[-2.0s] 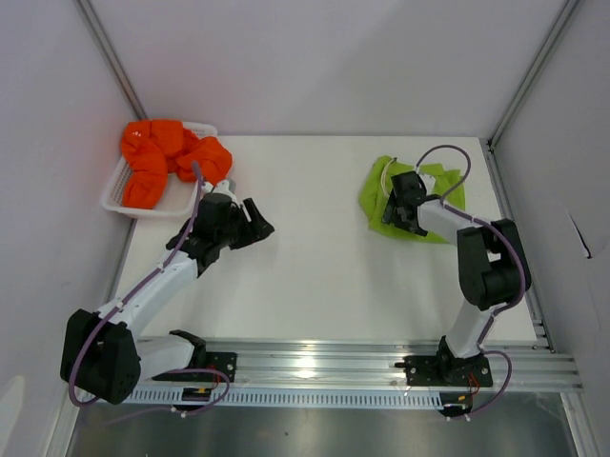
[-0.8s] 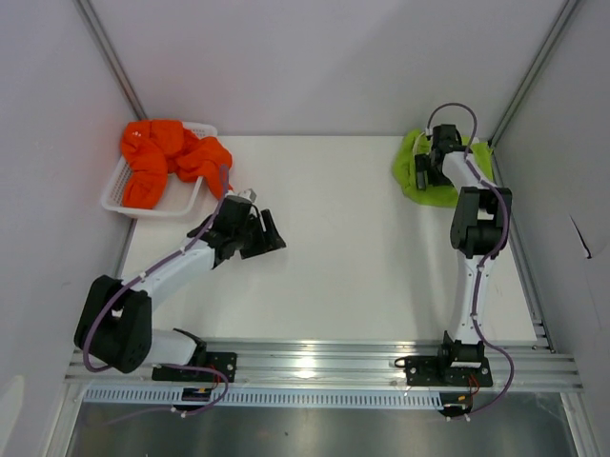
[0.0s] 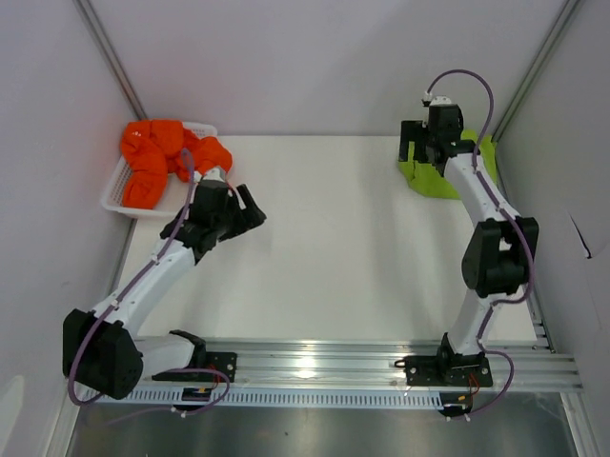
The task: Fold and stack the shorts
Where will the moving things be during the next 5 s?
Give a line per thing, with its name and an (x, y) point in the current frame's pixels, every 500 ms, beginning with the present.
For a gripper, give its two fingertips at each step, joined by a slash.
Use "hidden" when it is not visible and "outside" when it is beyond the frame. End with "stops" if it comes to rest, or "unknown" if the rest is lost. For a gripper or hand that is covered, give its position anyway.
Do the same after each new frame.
orange shorts: (170, 159) (170, 159) (170, 159) (170, 159) (172, 153) (197, 145) (230, 197) (265, 276) stops
robot's left gripper: (239, 227)/(263, 216) (215, 210)/(236, 195) (216, 182)/(234, 171) (214, 180)/(224, 173) (218, 164)/(218, 164) (195, 54)/(195, 54) (165, 64)/(165, 64) (280, 162)/(288, 158) (255, 162)/(283, 152) (246, 263)/(273, 254) (245, 265)/(272, 258)
robot's right gripper: (406, 155)/(437, 155) (352, 205)/(381, 204) (334, 219)/(362, 214) (333, 219)/(360, 214) (333, 218)/(360, 212) (333, 217)/(361, 212) (337, 218)/(365, 214) (346, 214)/(375, 211) (330, 223)/(356, 218) (321, 219)/(341, 219) (318, 187)/(331, 194)

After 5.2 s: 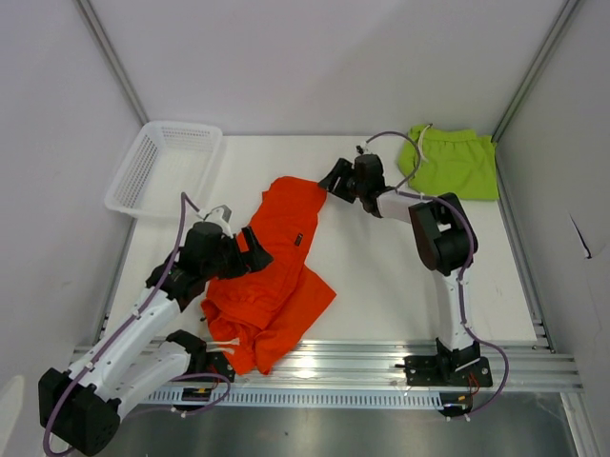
orange shorts: (269, 276) (269, 276) (280, 277) (304, 277) (308, 277) stops
robot's left gripper: (244, 265)/(271, 258) (244, 269)/(271, 263) (250, 272)/(277, 267) (267, 280)/(294, 279) (274, 300)/(298, 302) (267, 322)/(290, 320) (275, 314)/(293, 310) (277, 302)/(287, 299) (285, 308)/(294, 305) (291, 306)/(291, 306) (273, 287)/(273, 287)
robot's right gripper: (319, 185)/(332, 192) (320, 182)/(331, 186) (349, 192)/(349, 192) (401, 214)/(401, 214) (399, 221)/(399, 221) (400, 224)/(400, 224) (400, 224)/(400, 224) (400, 223)/(400, 223) (400, 223)/(400, 223) (404, 226)/(404, 226) (400, 222)/(411, 232)

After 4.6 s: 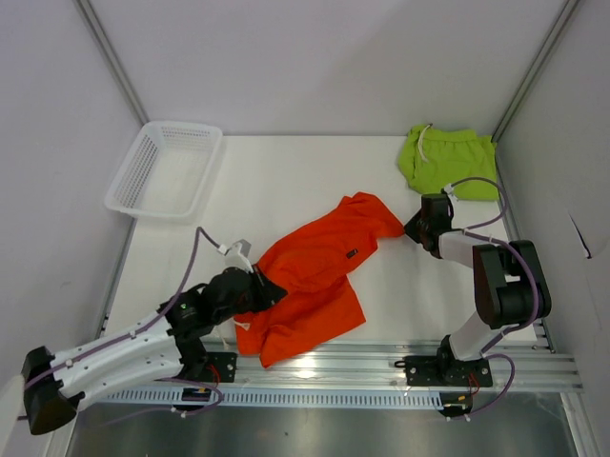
robot's left gripper: (285, 291)/(285, 291) (270, 289)/(270, 289) (268, 290)/(268, 290) stops
robot's right gripper: (405, 226)/(407, 228) (401, 223)/(411, 231) (404, 218)/(414, 225) (395, 223)/(404, 230) (391, 223)/(400, 229) (388, 221)/(397, 225) (390, 227)/(390, 227) (398, 225)/(398, 225) (390, 228)/(401, 234) (389, 231)/(404, 239) (388, 231)/(401, 241)

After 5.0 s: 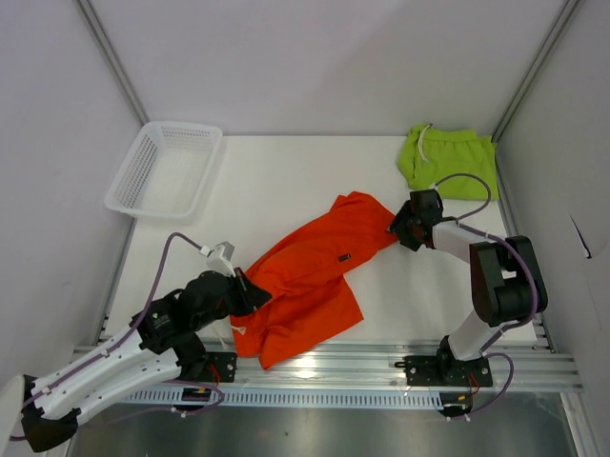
orange shorts: (309, 279) (308, 277) (307, 271) (315, 245) (318, 204) (306, 186) (303, 180) (313, 218) (327, 263) (301, 295) (301, 264)
robot's left gripper: (269, 294)/(269, 294) (268, 294)/(268, 294) (269, 284)/(269, 284) (257, 221)/(257, 221) (203, 190)/(203, 190) (214, 101)/(214, 101) (215, 86)/(215, 86) (128, 178)/(128, 178) (211, 120)/(211, 120) (247, 222)/(247, 222) (250, 173)/(250, 173)
robot's right gripper: (388, 231)/(401, 241) (391, 228)/(395, 232) (400, 214)/(400, 214) (429, 148)/(429, 148) (503, 131)/(503, 131) (487, 104)/(487, 104) (476, 69)/(476, 69) (607, 155)/(607, 155) (493, 105)/(493, 105) (421, 206)/(421, 206) (406, 173)/(406, 173)

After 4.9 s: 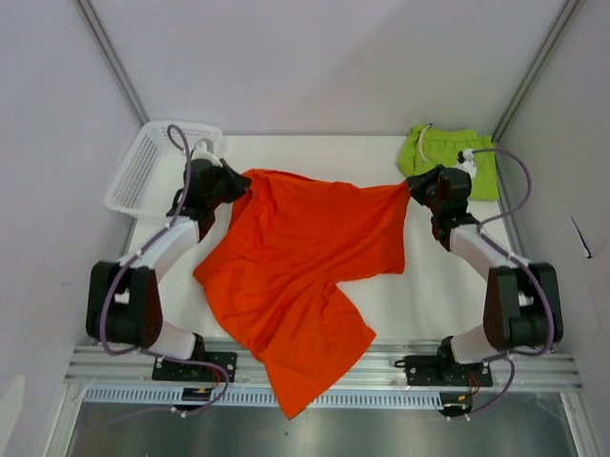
orange shorts: (301, 268) (300, 235) (300, 235) (300, 235) (300, 235) (302, 236) (305, 237) (308, 238) (311, 241) (313, 245) (312, 248)
robot's left gripper: (249, 180)/(249, 180) (232, 155)/(257, 142) (210, 187)/(238, 172) (209, 244)/(233, 227) (206, 250)/(229, 233) (203, 252)/(226, 235) (207, 253)/(227, 237) (207, 257)/(226, 241) (205, 263)/(222, 249) (206, 260)/(219, 247) (213, 253)/(213, 253)
robot's right gripper: (409, 179)/(409, 179) (386, 130)/(406, 145) (344, 190)/(365, 193) (297, 302)/(311, 289) (288, 365)/(299, 346) (289, 353)/(289, 352) (315, 355)/(315, 355) (327, 361)/(327, 361) (342, 365)/(342, 365) (347, 373)/(347, 373) (349, 374)/(349, 374)

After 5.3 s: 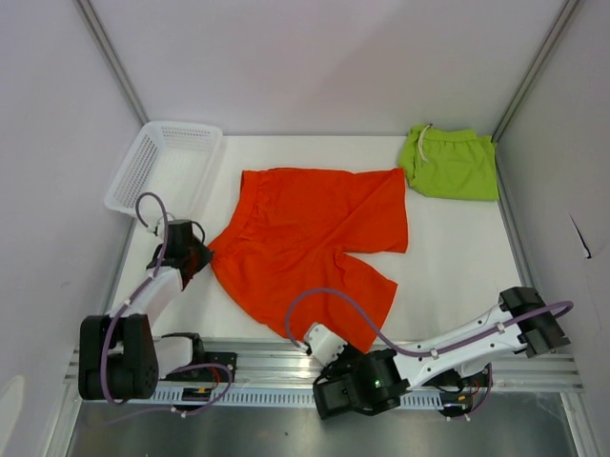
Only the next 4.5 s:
orange shorts: (311, 248) (309, 241) (316, 224) (317, 208) (317, 200) (320, 197) (327, 191) (331, 189) stops
robot's left gripper: (207, 254)/(207, 254) (203, 259)/(203, 259) (201, 217)/(201, 217) (208, 188)/(208, 188) (216, 180)/(216, 180) (227, 167)/(227, 167) (240, 152)/(240, 152) (251, 144)/(256, 118) (240, 142)/(252, 118) (211, 168)/(228, 144)
robot's right gripper: (349, 359)/(349, 359) (353, 292)/(353, 292) (411, 217)/(411, 217) (404, 175)/(404, 175) (397, 155)/(397, 155) (398, 159)/(398, 159) (406, 157)/(406, 157) (412, 173)/(418, 174) (386, 159)/(411, 163) (306, 177)/(326, 172)

